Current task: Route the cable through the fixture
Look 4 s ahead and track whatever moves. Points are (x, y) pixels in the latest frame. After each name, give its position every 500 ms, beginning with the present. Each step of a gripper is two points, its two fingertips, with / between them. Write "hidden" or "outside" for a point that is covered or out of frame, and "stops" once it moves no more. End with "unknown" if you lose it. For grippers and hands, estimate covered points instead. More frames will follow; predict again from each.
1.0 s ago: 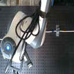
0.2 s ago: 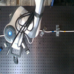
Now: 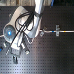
robot's right gripper: (23, 35)/(23, 34) (22, 33)/(22, 32) (21, 32)/(21, 31) (20, 31)/(20, 31) (20, 31)/(20, 31) (19, 33)/(19, 32) (20, 35)/(19, 34) (20, 34)/(20, 34) (20, 34)/(20, 33)

